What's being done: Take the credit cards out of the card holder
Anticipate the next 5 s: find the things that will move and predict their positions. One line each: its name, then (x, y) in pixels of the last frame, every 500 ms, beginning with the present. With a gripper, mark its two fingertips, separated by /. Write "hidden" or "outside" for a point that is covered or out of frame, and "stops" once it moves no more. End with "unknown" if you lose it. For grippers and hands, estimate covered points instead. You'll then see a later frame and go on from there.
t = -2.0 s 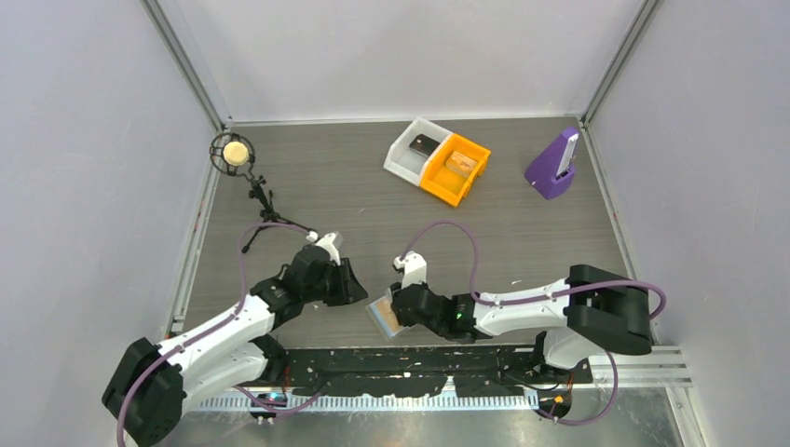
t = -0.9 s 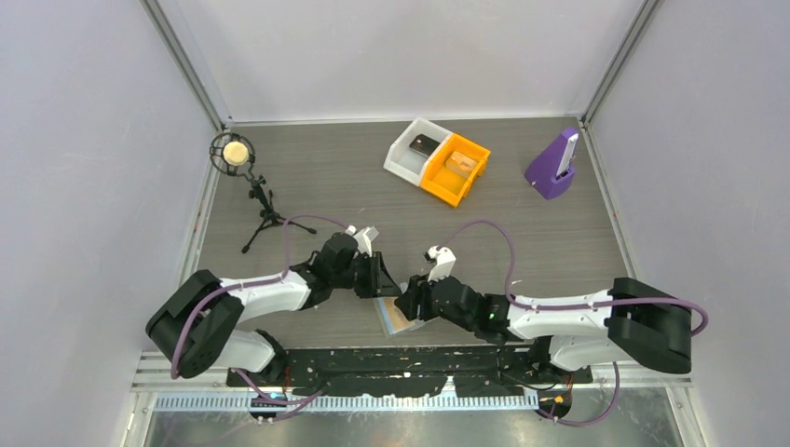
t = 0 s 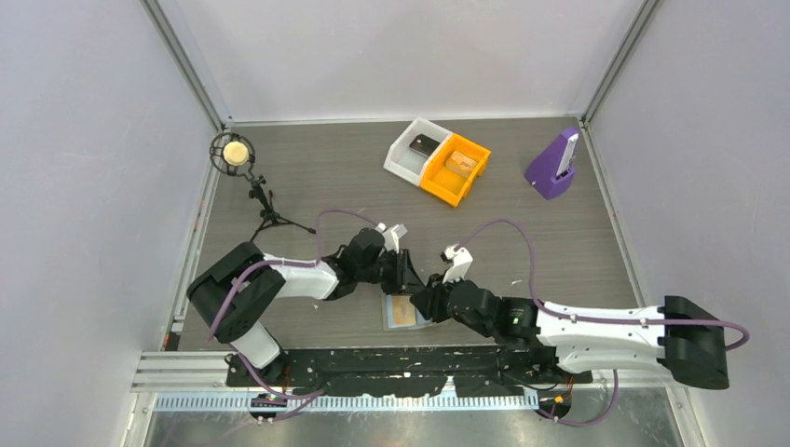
robot's left gripper: (424, 291)/(428, 290) (391, 261)/(397, 259) (367, 283)/(374, 282) (366, 284)/(373, 283) (362, 285)/(369, 284) (360, 287)/(367, 286) (363, 290)/(369, 289) (368, 294)/(373, 293) (361, 292)/(366, 291) stops
robot's right gripper: (411, 298)/(417, 296) (400, 312)/(419, 306) (392, 311)/(416, 303) (396, 310)/(412, 304) (391, 312)/(416, 302) (393, 310)/(415, 302) (391, 314)/(409, 307) (389, 311)/(412, 304) (383, 316)/(406, 305) (385, 315)/(406, 305) (388, 319)/(412, 306)

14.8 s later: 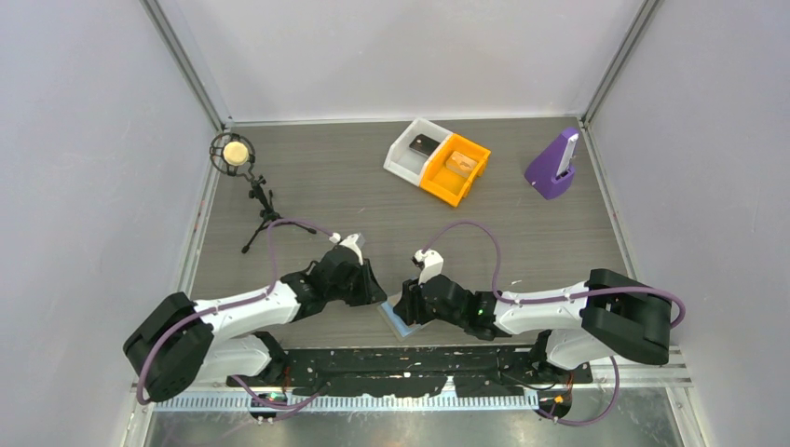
robot's left gripper: (382, 296)/(386, 295) (383, 297)/(386, 297) (385, 299)/(388, 299) (385, 297)/(389, 297) (385, 297)/(389, 296) (388, 300)/(392, 300) (397, 300)/(401, 300) (412, 295)/(415, 294) (413, 289)/(417, 288) (389, 299)/(393, 299) (387, 306)/(391, 305)
robot's right gripper: (395, 309)/(407, 304) (395, 309)/(407, 304) (396, 309)/(407, 304) (399, 307)/(408, 304) (402, 307)/(411, 303) (402, 307)/(411, 303) (399, 306)/(413, 301) (411, 300)/(429, 294) (424, 297)/(437, 292) (405, 309)/(415, 304) (412, 305)/(423, 301)

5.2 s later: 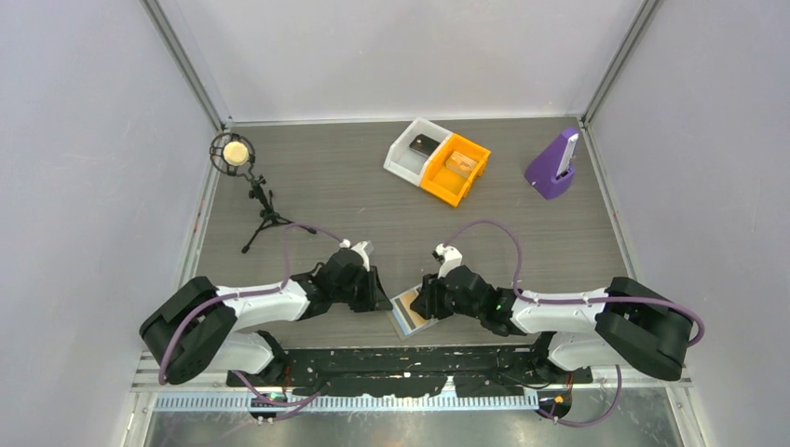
orange credit card: (413, 310) (413, 310) (412, 310) (413, 309) (419, 305) (426, 296) (418, 280) (412, 281) stops
robot's left gripper: (387, 305)/(391, 305) (387, 304)/(391, 303) (387, 303)/(391, 303) (386, 302)/(389, 302) (385, 302)/(389, 301) (385, 290)/(397, 290) (375, 275)/(397, 273) (378, 271)/(399, 265) (393, 278)/(400, 274) stops
robot's right gripper: (411, 306)/(421, 303) (414, 306)/(419, 305) (414, 305)/(416, 305) (417, 303)/(417, 303) (425, 299)/(425, 299) (432, 287)/(432, 287) (426, 270)/(426, 270) (413, 283)/(414, 283) (410, 291)/(410, 291) (407, 305)/(414, 290) (423, 298)/(437, 281)

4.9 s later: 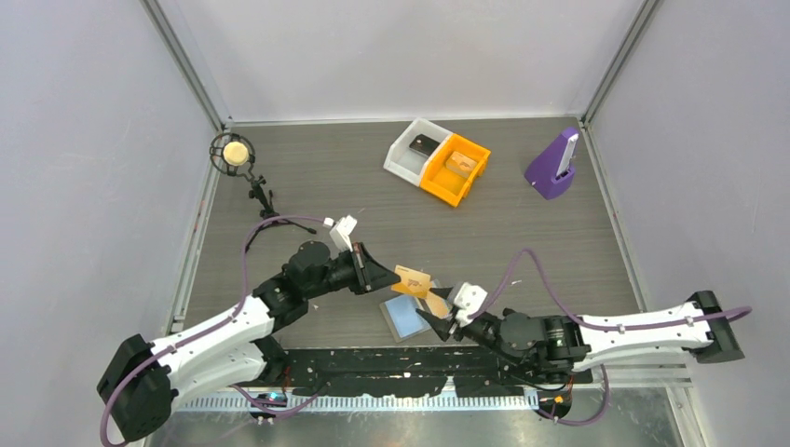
orange credit card: (412, 282) (404, 280) (404, 273) (404, 272) (421, 240) (442, 202) (460, 168) (462, 162) stops
robot's left gripper: (398, 276)/(399, 276) (391, 275)/(391, 275) (389, 269)/(389, 269) (389, 268)/(389, 268) (384, 268)/(390, 268) (349, 260)/(375, 262) (319, 263)/(353, 277) (305, 272)/(339, 288) stops
robot's right gripper: (417, 309)/(429, 289) (421, 287)/(431, 279) (418, 286)/(424, 282) (418, 283)/(421, 281) (423, 278)/(423, 278) (445, 227)/(445, 227) (469, 182)/(469, 182) (476, 160)/(476, 160) stops

